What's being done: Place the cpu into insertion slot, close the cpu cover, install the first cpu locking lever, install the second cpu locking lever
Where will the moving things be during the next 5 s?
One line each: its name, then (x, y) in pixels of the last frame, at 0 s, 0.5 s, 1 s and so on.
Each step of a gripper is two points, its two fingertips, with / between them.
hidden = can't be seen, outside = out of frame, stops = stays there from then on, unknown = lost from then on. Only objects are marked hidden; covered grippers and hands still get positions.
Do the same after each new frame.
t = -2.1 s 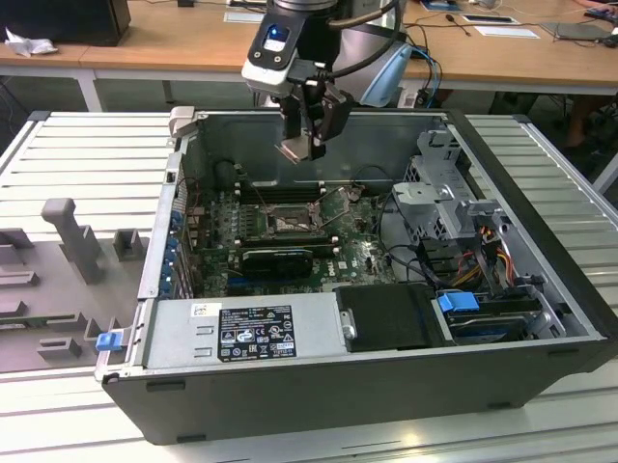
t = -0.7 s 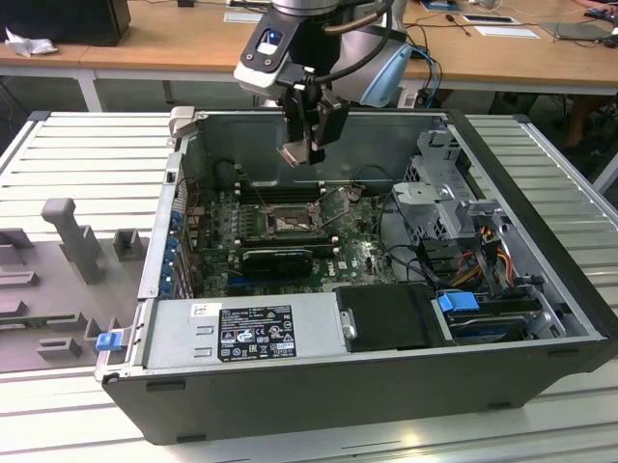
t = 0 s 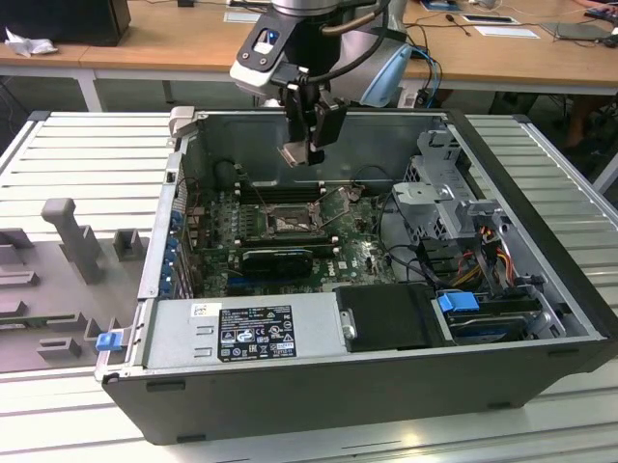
square silver CPU: (299, 153) (299, 154) (299, 156) (300, 159) (300, 162) (300, 166) (300, 168) (300, 170) (300, 172) (299, 174) (299, 177)
gripper: (313, 164)/(299, 145) (313, 165)/(299, 146) (312, 166)/(301, 146) (312, 166)/(302, 147) (310, 169)/(303, 149) (309, 175)/(304, 155) (309, 181)/(303, 161) (308, 184)/(303, 164) (308, 186)/(303, 166) stops

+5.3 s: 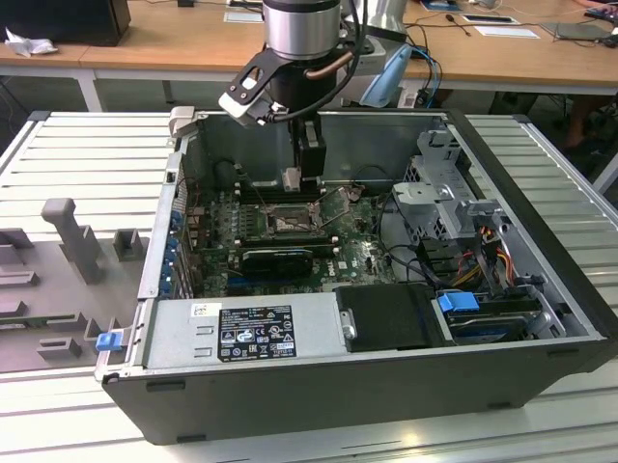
square silver CPU: (299, 179) (299, 184) (298, 188) (298, 190) (298, 193) (297, 197) (296, 202) (296, 206) (294, 210) (292, 214) (291, 216)
gripper: (307, 192)/(303, 171) (307, 197)/(302, 176) (306, 200)/(302, 180) (306, 202)/(301, 182) (306, 205)/(301, 185) (305, 209)/(300, 189) (303, 214)/(299, 194) (302, 218)/(299, 199) (300, 218)/(297, 200) (297, 223)/(294, 204) (295, 226)/(293, 208)

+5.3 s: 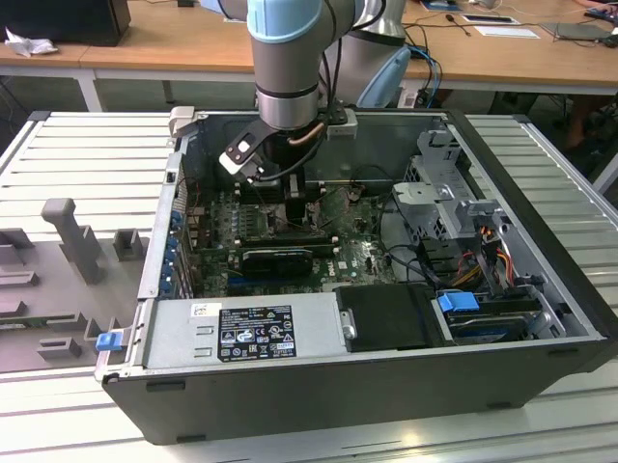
gripper: (295, 228)/(293, 209) (295, 229)/(294, 210) (295, 231)/(293, 212) (295, 231)/(293, 211) (296, 228)/(293, 206) (295, 219)/(295, 212) (295, 214)/(295, 214) (296, 212)/(296, 212) (300, 204)/(300, 204) (303, 196)/(303, 196) (319, 196)/(319, 195)

